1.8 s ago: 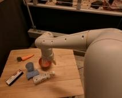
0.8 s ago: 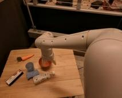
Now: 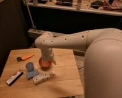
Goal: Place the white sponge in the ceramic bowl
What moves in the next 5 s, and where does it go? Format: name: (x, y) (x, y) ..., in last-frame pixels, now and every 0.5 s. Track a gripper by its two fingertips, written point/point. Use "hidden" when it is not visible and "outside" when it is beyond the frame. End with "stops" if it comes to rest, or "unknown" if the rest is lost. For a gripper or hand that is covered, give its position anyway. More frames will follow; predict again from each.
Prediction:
robot's right gripper: (43, 64)/(55, 63) (36, 65)/(48, 62) (26, 68)/(39, 63) (19, 70)/(33, 65) (16, 71)/(29, 65) (21, 70)/(31, 61) (27, 69)/(34, 59) (28, 69)/(34, 58) (25, 71)/(31, 59) (24, 74)/(28, 62) (25, 77)/(29, 65)

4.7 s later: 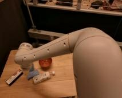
blue cup: (30, 67) (30, 67) (30, 67) (30, 67) (30, 66) (31, 63) (31, 61) hidden hidden hidden (22, 62)
white plastic bottle: (43, 77) (43, 77) (43, 77) (43, 77) (43, 77) (43, 77) (43, 77) (43, 77) (43, 77) (44, 78) (45, 80)
robot's right gripper: (25, 75)/(28, 63) (25, 78)/(28, 65) (25, 81)/(28, 69) (24, 84)/(27, 72) (25, 82)/(27, 71) (26, 76)/(28, 65) (23, 76)/(26, 65) (28, 78)/(31, 67) (30, 75)/(32, 64) (31, 77)/(32, 66) (36, 79)/(37, 68)

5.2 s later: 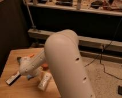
blue cup: (22, 62) (20, 64) (18, 67) stops
robot's right gripper: (39, 80)/(40, 69) (33, 80)/(35, 68) (28, 80)/(29, 69) (26, 80)/(26, 69) (28, 79)/(26, 69) (29, 79)/(27, 69) (29, 80)/(28, 71) (31, 81)/(30, 71) (32, 80)/(32, 70) (32, 81)/(32, 71) (32, 78)/(32, 74)

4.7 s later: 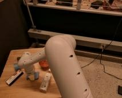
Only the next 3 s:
blue-grey sponge: (33, 76) (32, 76) (30, 73) (30, 66) (37, 60) (41, 59) (43, 59)
robot's right gripper: (31, 80)/(32, 72) (32, 77)/(32, 75) (29, 72)/(29, 71) (29, 64)/(29, 63) (36, 58)/(37, 57) (42, 55)/(42, 54) (43, 58)/(43, 57)

